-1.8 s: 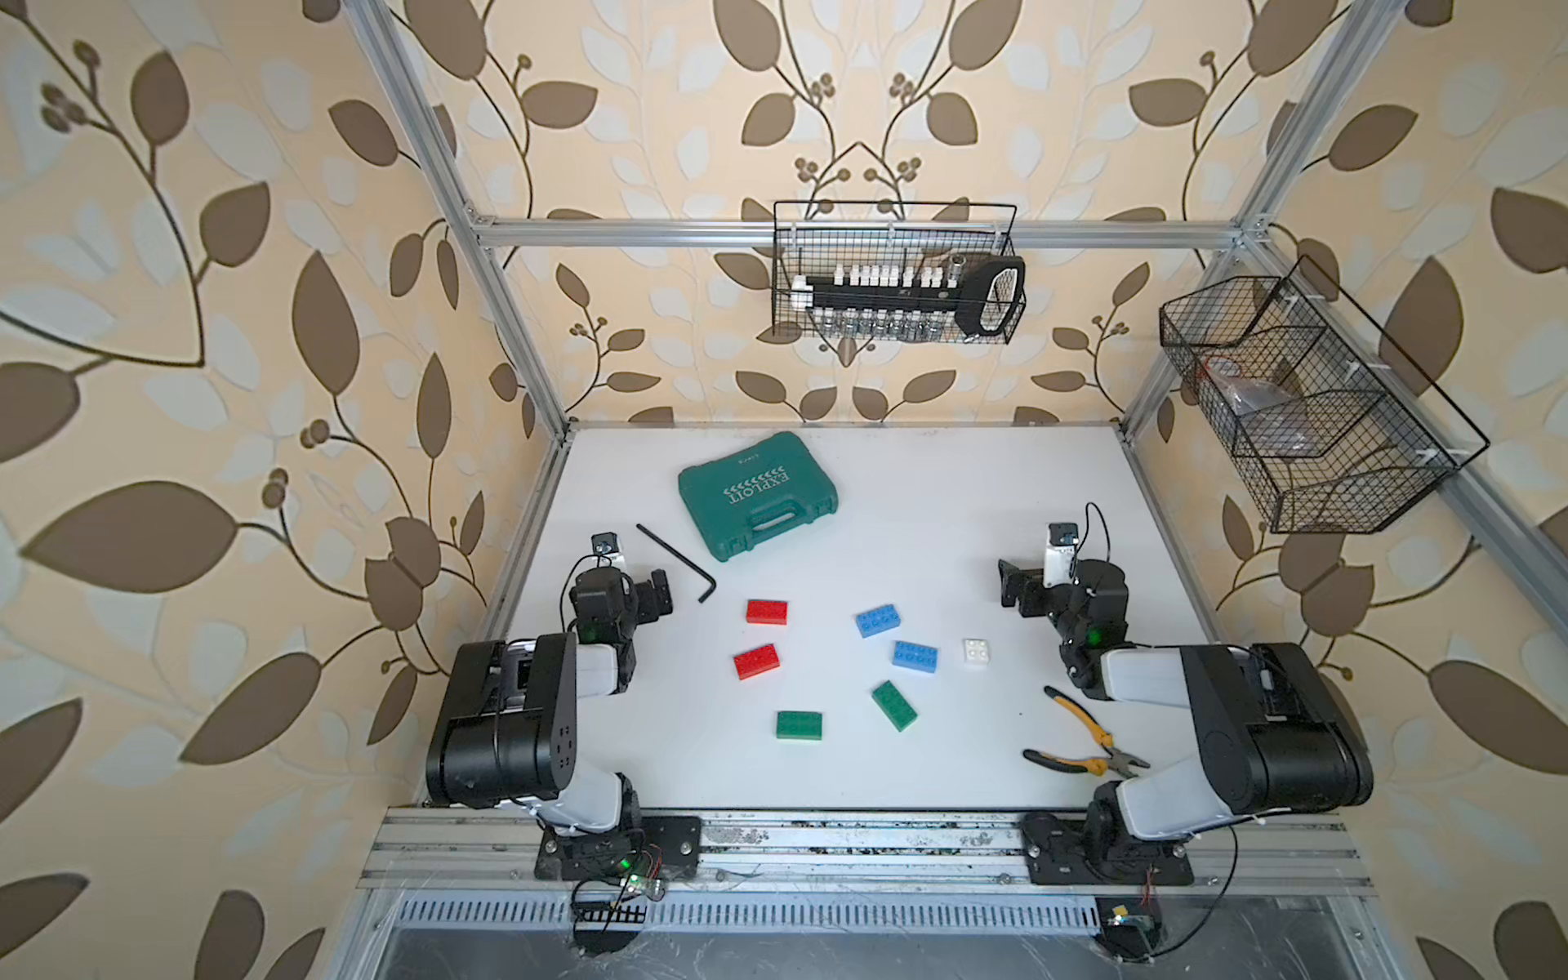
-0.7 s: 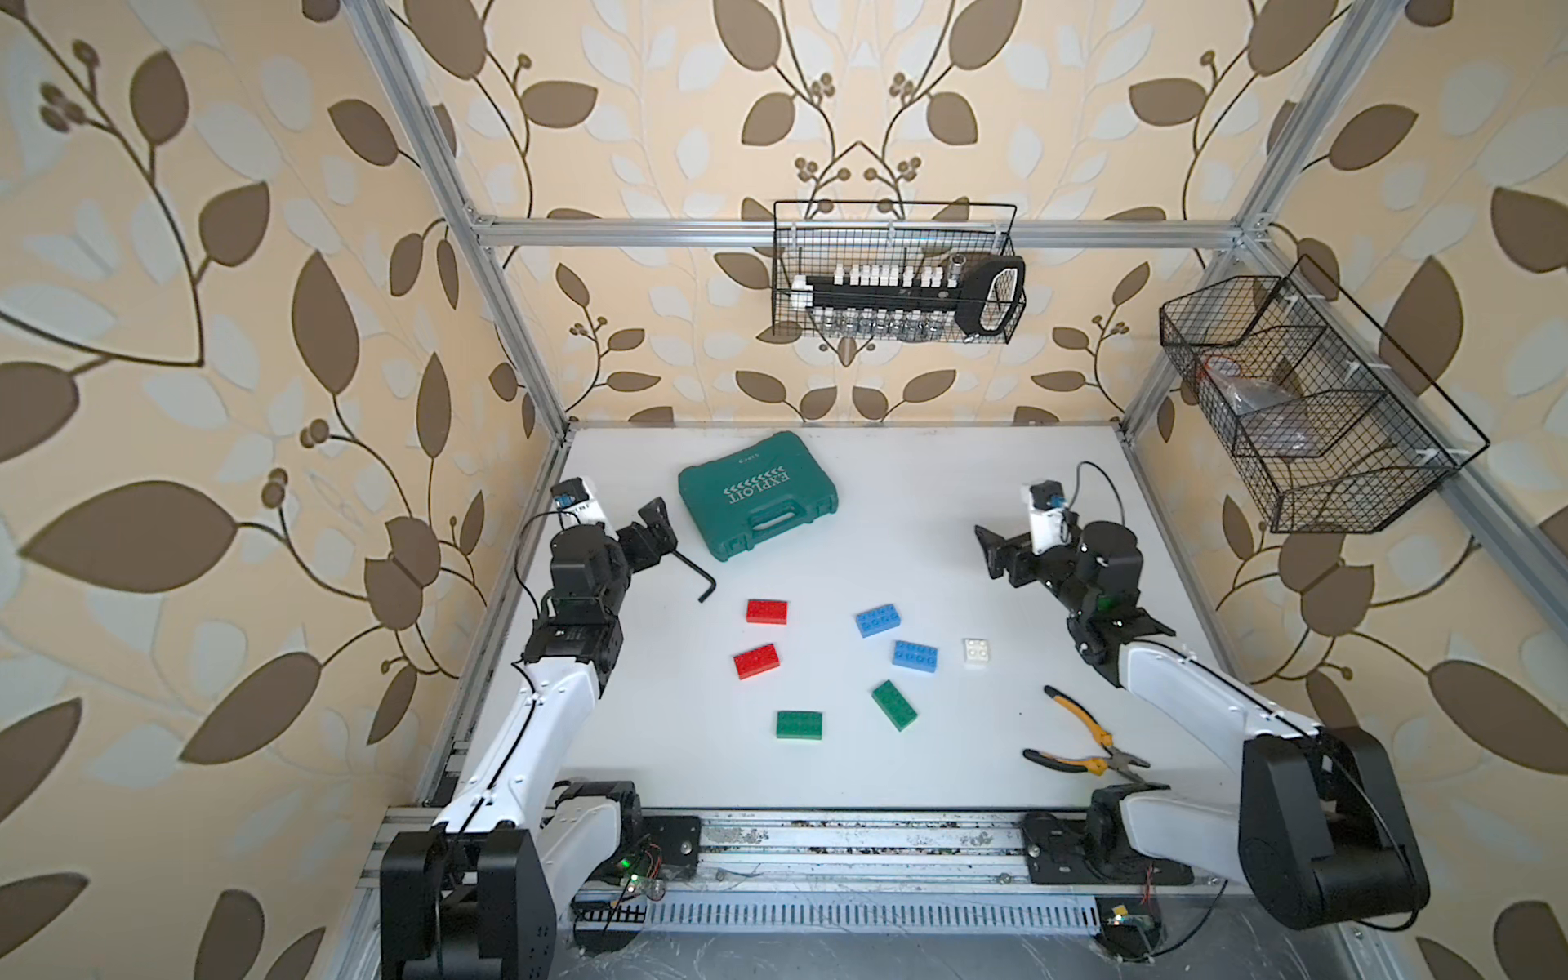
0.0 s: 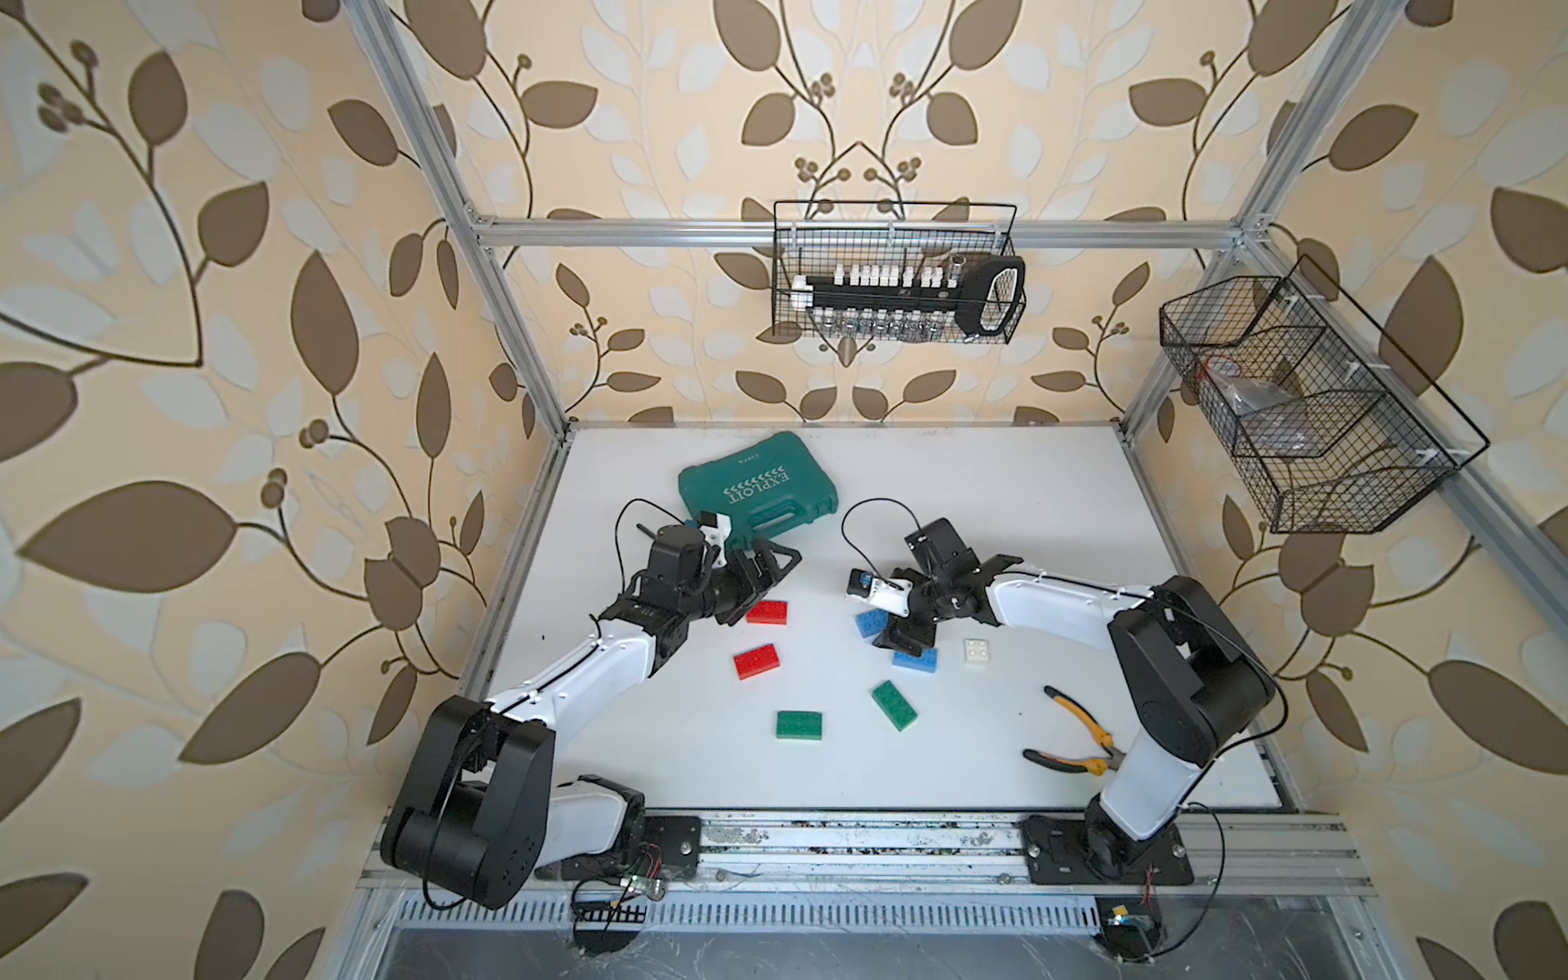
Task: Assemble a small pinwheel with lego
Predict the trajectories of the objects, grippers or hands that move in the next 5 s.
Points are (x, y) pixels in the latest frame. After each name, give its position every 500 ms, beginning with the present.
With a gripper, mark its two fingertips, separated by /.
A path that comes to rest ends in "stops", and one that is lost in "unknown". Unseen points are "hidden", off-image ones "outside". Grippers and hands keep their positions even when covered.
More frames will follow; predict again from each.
blue lego brick: (877, 620) (875, 612) (838, 621) (825, 625) stops
blue lego brick: (914, 657) (919, 657) (919, 657) (919, 657) (917, 660) (916, 660) (916, 657) (892, 638) (867, 630) stops
robot's left gripper: (766, 588)/(798, 556) (762, 595)/(795, 563) (730, 608)/(761, 568) (757, 614)/(787, 577) (796, 632)/(829, 597) (796, 623)/(830, 588) (795, 624)/(830, 590) (763, 619)/(794, 580) stops
robot's right gripper: (876, 643)/(883, 600) (871, 622)/(873, 606) (822, 636)/(824, 618) (861, 631)/(871, 597) (911, 657)/(920, 628) (913, 649)/(923, 621) (913, 673)/(920, 650) (889, 644)/(893, 629) (871, 643)/(873, 628) stops

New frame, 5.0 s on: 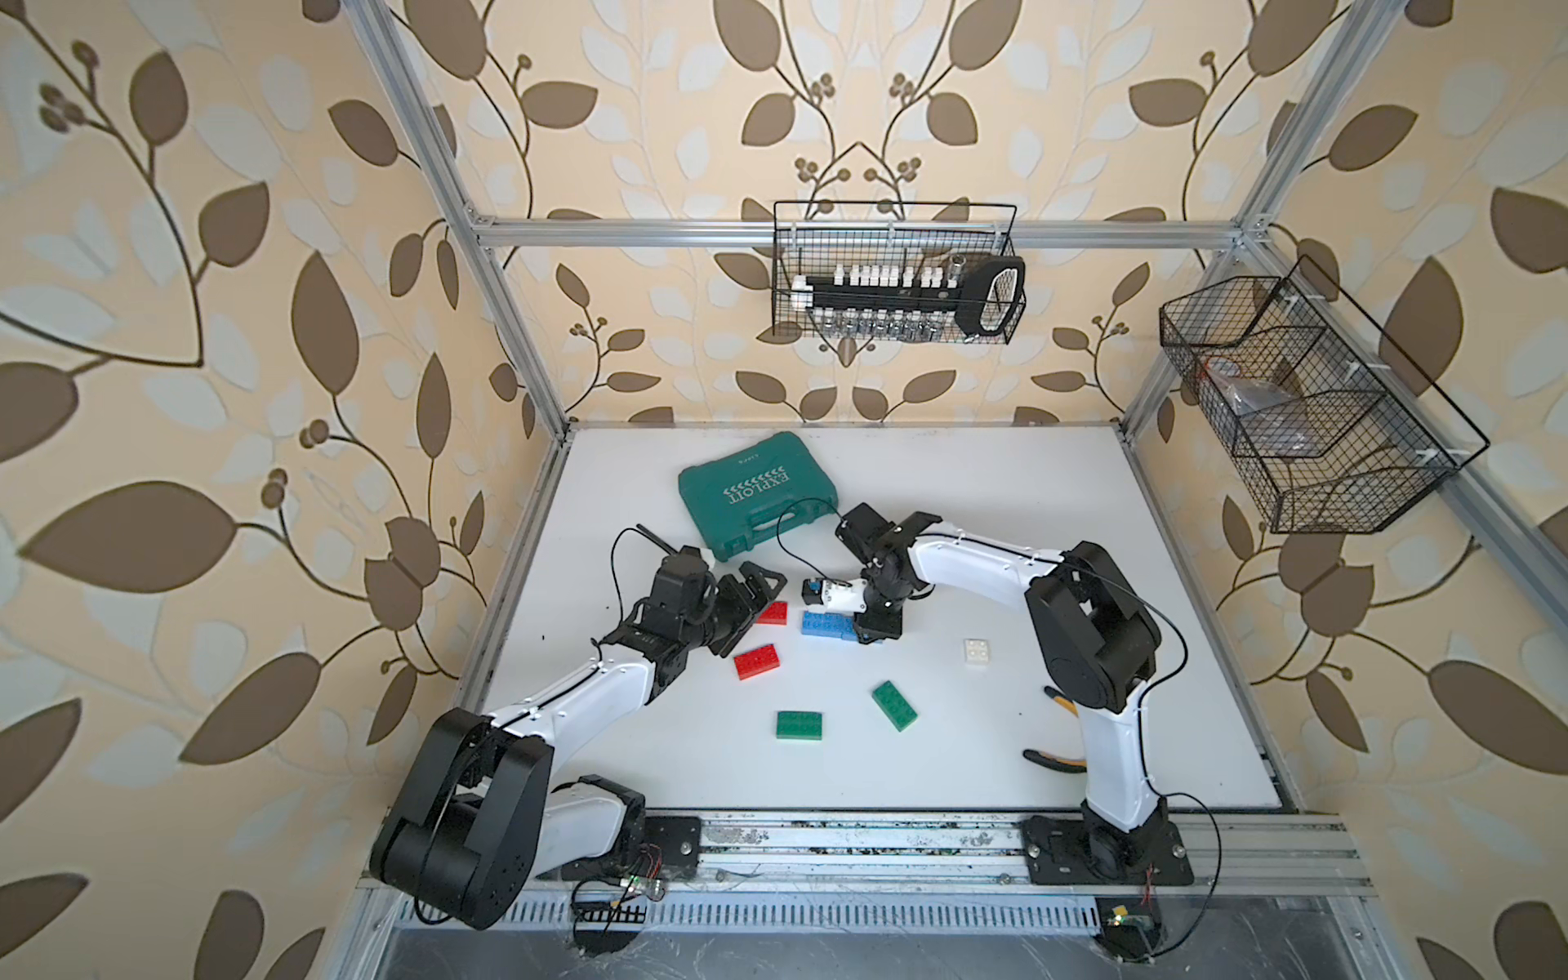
green lego brick: (894, 706) (894, 706) (894, 706) hidden (894, 706) (894, 706) (894, 706) (882, 632) (894, 600) (903, 580) (897, 578)
robot's left gripper: (752, 618)/(784, 580) (752, 623)/(784, 584) (785, 645)/(818, 608) (788, 652)/(823, 616) (791, 648)/(828, 612) (791, 648)/(827, 612) (790, 648)/(827, 612) (779, 633)/(812, 593) (787, 620)/(820, 581) (801, 609)/(835, 572) (807, 616)/(842, 579)
robot's right gripper: (864, 639)/(865, 625) (858, 635)/(863, 600) (875, 701)/(897, 669) (868, 702)/(890, 677) (879, 706)/(901, 686) (883, 707)/(899, 692) (884, 707)/(896, 695) (866, 636)/(876, 624) (895, 589)/(906, 581) stops

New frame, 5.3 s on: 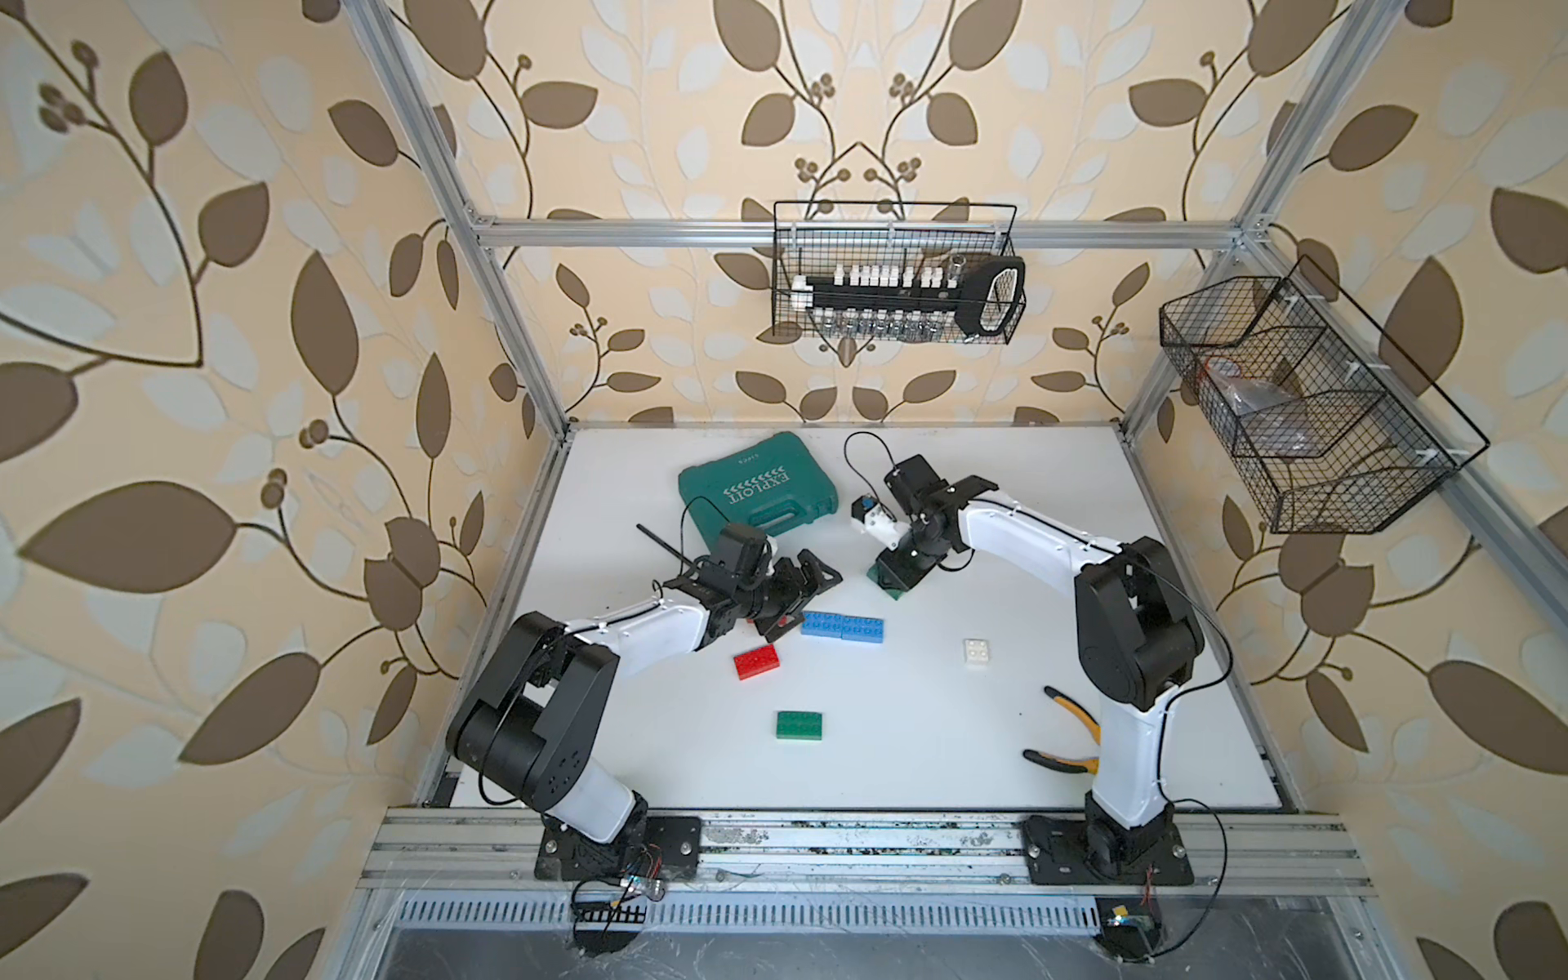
green lego brick: (887, 578) (848, 595) (848, 600) (848, 603) (848, 605) (848, 607) (850, 610) (844, 612) (843, 613) (845, 614) (851, 629)
robot's left gripper: (803, 614)/(838, 577) (789, 622)/(823, 583) (791, 623)/(822, 582) (790, 627)/(821, 586) (788, 632)/(819, 591) (788, 635)/(819, 594) (791, 631)/(821, 593) (778, 630)/(806, 593) (777, 628)/(805, 595) (779, 625)/(806, 593) (760, 622)/(789, 588)
robot's right gripper: (882, 584)/(893, 574) (844, 602)/(850, 588) (845, 608)/(849, 594) (844, 611)/(848, 597) (844, 615)/(848, 602) (842, 616)/(846, 602) (847, 618)/(849, 603) (842, 623)/(844, 608) stops

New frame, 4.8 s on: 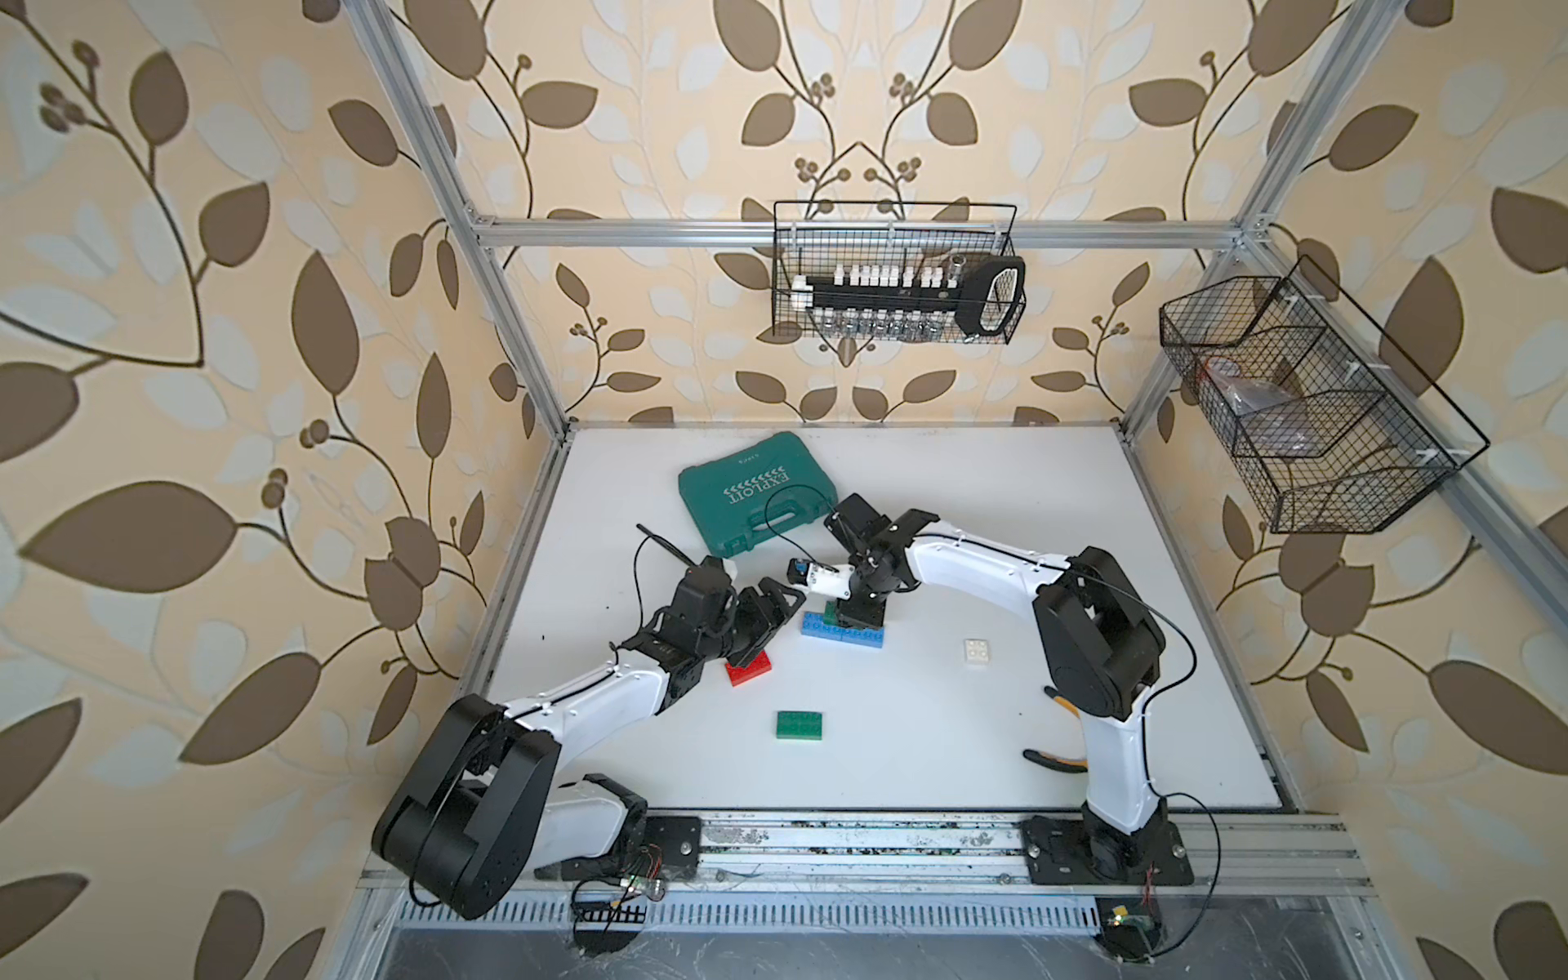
blue lego brick: (823, 627) (838, 664) stops
blue lego brick: (862, 635) (879, 669) (887, 674) (890, 675) (892, 676) hidden (892, 676) stops
green lego brick: (845, 615) (860, 649) (865, 657) stops
robot's left gripper: (772, 628)/(801, 595) (761, 627)/(791, 592) (759, 638)/(792, 602) (758, 653)/(795, 619) (769, 704)/(814, 677) (779, 750)/(822, 713) (772, 716)/(805, 673) (763, 736)/(803, 695) (770, 721)/(804, 686) (780, 727)/(807, 699) (780, 722)/(795, 709)
robot's right gripper: (845, 627)/(848, 612) (859, 661)/(860, 645) (864, 669)/(865, 644) (871, 655)/(873, 623) (866, 704)/(878, 675) (848, 737)/(861, 712) (866, 734)/(879, 708) (879, 731)/(892, 704) (876, 728)/(888, 700) stops

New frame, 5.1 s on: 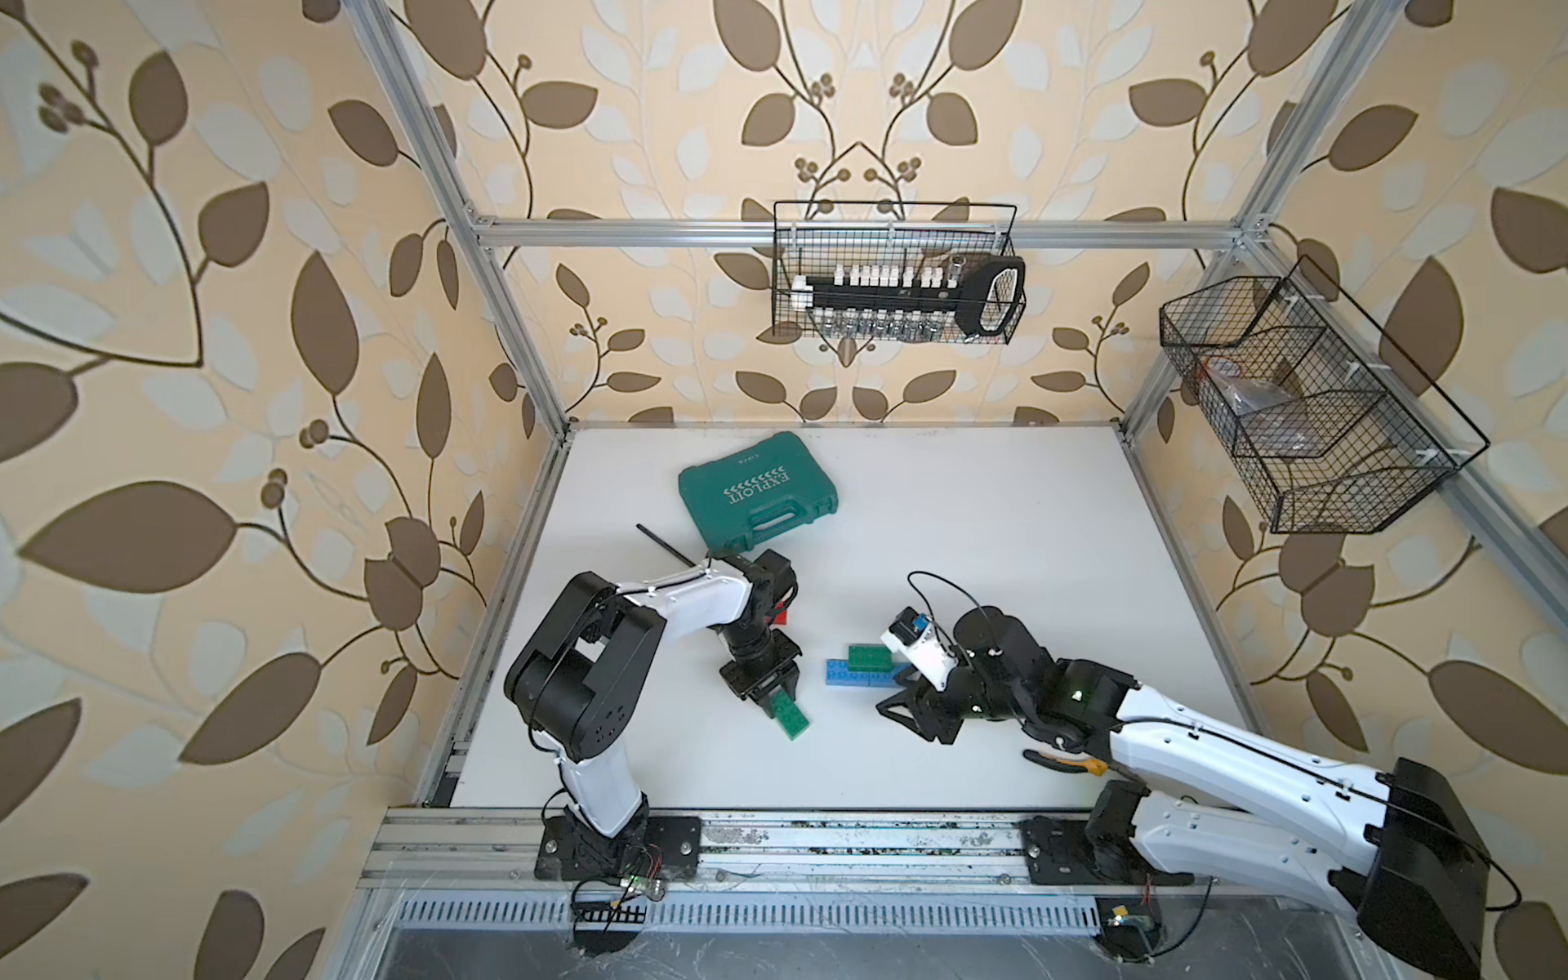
blue lego brick: (848, 671) (848, 672) (848, 673) (850, 671) (850, 666) (853, 671) (853, 669) (858, 678) (860, 687) stops
green lego brick: (787, 713) (805, 649) (818, 651) (833, 642) (835, 630) (838, 635) (838, 636) (843, 646) (848, 655) (850, 665) (853, 669)
robot's left gripper: (774, 713)/(790, 700) (795, 645)/(814, 640) (811, 644)/(830, 639) (825, 638)/(843, 633) (829, 624)/(848, 620) (831, 639)/(850, 637) (833, 637)/(852, 635) (839, 647)/(858, 645) (843, 655)/(862, 653) (844, 660)/(863, 658) (845, 667)/(864, 666)
robot's right gripper: (879, 709)/(895, 683) (881, 715)/(900, 701) (882, 695)/(902, 685) (871, 670)/(886, 654) (846, 666)/(855, 655) (828, 667)/(837, 659) (826, 667)/(835, 659) (837, 660)/(847, 653) (840, 665)/(848, 659) (847, 675)/(851, 670) (850, 700)/(852, 699)

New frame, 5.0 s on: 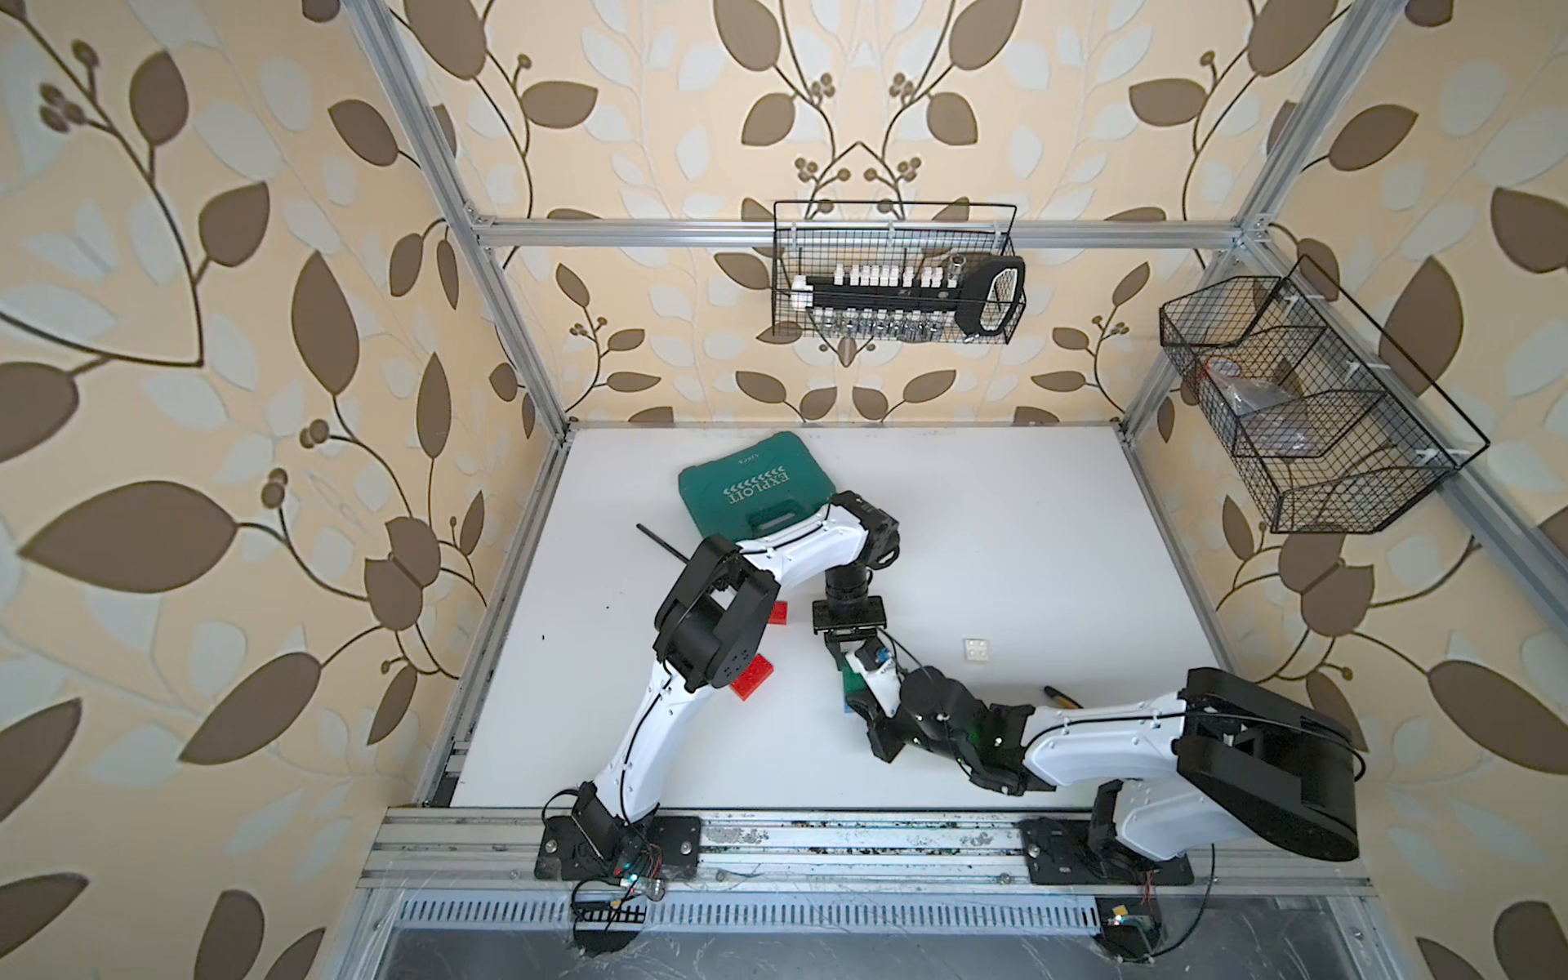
robot's left gripper: (845, 667)/(864, 666) (846, 668)/(865, 666) (844, 668)/(864, 666) (847, 668)/(866, 666) (847, 665)/(866, 663) (844, 666)/(864, 664) (848, 667)/(867, 665) (846, 665)/(869, 663) (830, 643)/(886, 636) (789, 581)/(842, 570) (737, 675)/(793, 665)
robot's right gripper: (850, 700)/(852, 699) (872, 723)/(874, 722) (870, 711)/(871, 710) (854, 689)/(855, 688) (847, 689)/(848, 688) (846, 682)/(846, 681) (852, 685)/(853, 684) (855, 685)/(856, 684) (855, 683)/(856, 682) (854, 680)/(855, 679) (872, 744)/(886, 729)

